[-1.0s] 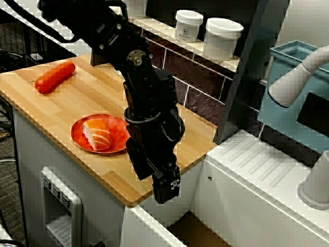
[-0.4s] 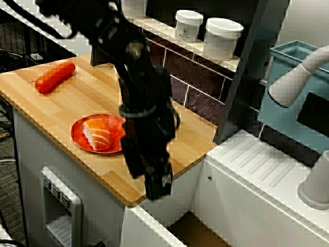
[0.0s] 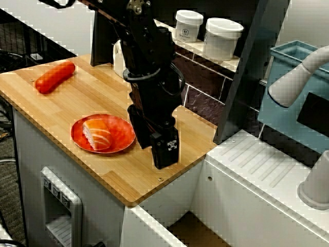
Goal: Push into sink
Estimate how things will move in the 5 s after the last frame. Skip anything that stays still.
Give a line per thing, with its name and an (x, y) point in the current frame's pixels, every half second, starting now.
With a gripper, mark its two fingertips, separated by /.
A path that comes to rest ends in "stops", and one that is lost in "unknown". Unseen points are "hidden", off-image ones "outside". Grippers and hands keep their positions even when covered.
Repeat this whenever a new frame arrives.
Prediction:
orange bean can: hidden (156, 113) (156, 113) (156, 113) (156, 113) (156, 113) (156, 113) (156, 113) (156, 113) (180, 130) (201, 168)
black robot gripper: (147, 146)/(164, 165) (134, 129)/(151, 146) (124, 111)/(140, 126) (125, 89)/(140, 101) (117, 76)/(129, 85) (116, 78)/(130, 87) (115, 81)/(130, 90) (111, 91)/(129, 99) (118, 97)/(136, 106) (143, 115)/(161, 124) (161, 134)/(179, 143)

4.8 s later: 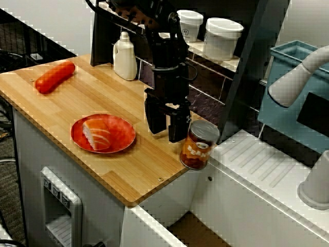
orange bean can: (199, 145) (205, 202) (213, 234) stops
black robot gripper: (158, 131)/(176, 140) (165, 137)/(184, 147) (171, 143)/(191, 153) (175, 153)/(195, 166) (176, 155)/(195, 168) stops

